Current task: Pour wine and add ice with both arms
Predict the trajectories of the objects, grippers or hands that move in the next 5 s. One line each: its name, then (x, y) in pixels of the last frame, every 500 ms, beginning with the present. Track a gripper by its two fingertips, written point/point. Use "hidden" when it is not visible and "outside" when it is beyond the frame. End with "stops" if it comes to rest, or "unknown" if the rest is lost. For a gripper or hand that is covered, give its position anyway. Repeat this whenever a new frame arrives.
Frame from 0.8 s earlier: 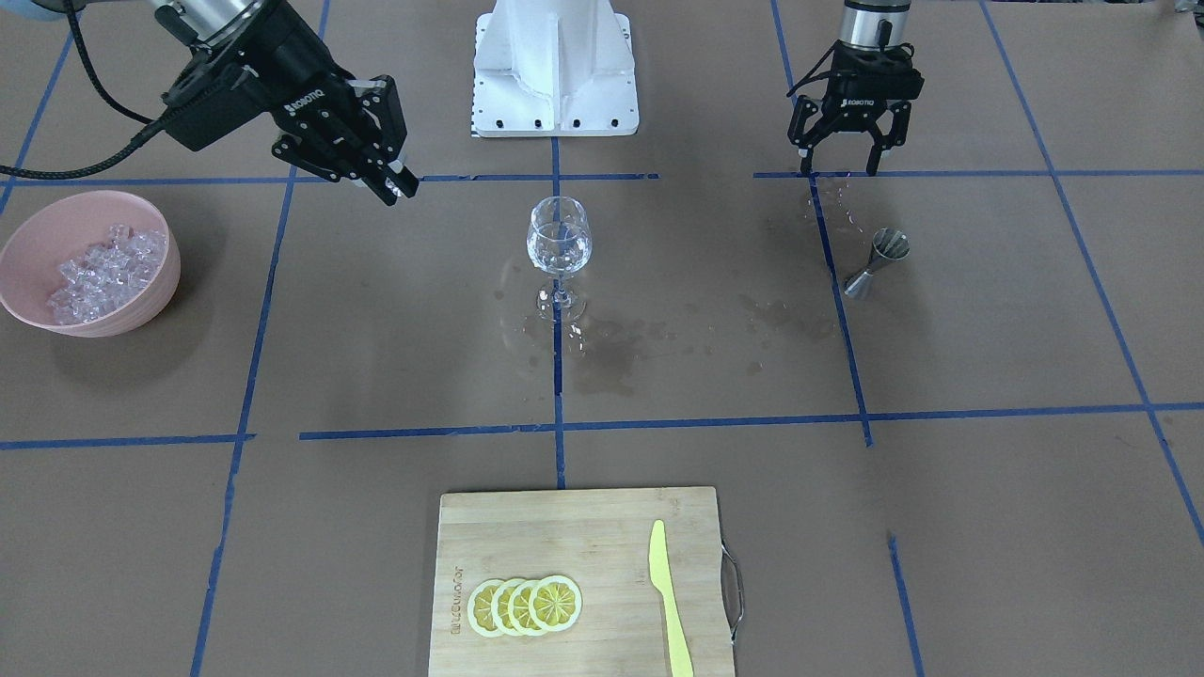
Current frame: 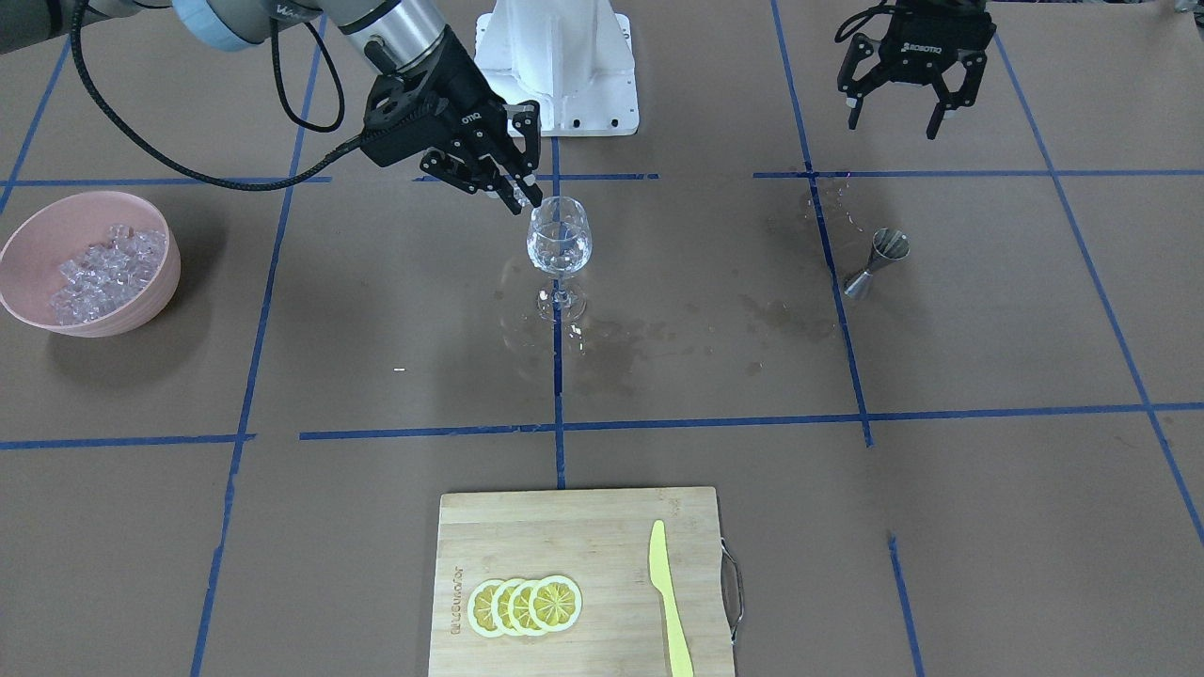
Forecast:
clear ice cube: (527, 201) (540, 204) (552, 207) (559, 226) (559, 246) stops
robot's left gripper: (929, 138)/(857, 129) (1076, 135)/(986, 124) (1196, 124)/(1087, 119) outside outside outside outside outside outside outside outside
robot's right gripper: (540, 205)/(524, 211) (561, 212)/(545, 218) (566, 215)/(551, 220) (585, 205)/(551, 217) (587, 192)/(514, 217) (474, 208)/(394, 226) (265, 259)/(175, 268) (56, 280)/outside outside outside outside

